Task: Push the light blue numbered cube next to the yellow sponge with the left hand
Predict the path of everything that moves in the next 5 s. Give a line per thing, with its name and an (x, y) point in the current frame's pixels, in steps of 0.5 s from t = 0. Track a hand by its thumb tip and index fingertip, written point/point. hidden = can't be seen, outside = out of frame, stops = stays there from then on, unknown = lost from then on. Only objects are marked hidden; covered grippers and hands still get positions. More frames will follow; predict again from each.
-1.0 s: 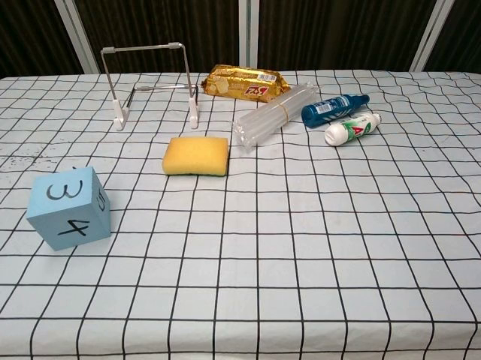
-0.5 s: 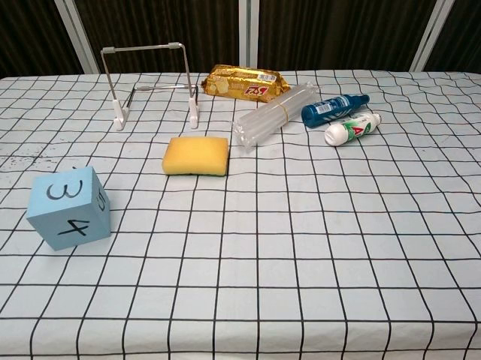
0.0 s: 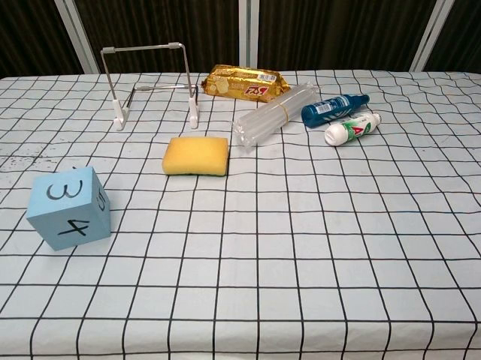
light blue numbered cube: (70, 208) (70, 208) (70, 208) (70, 208) (64, 199) (59, 188) (58, 182) (67, 173) (74, 165) (81, 166) (89, 170)
left robot hand: outside outside (0, 251)/(11, 241) (0, 248)/(42, 238) (0, 228)/(36, 216) (0, 204)/(23, 188) (0, 181)/(21, 165) (4, 160)/(43, 147) (28, 148)/(67, 133) (44, 142)/(83, 131) (74, 142)/(112, 136)

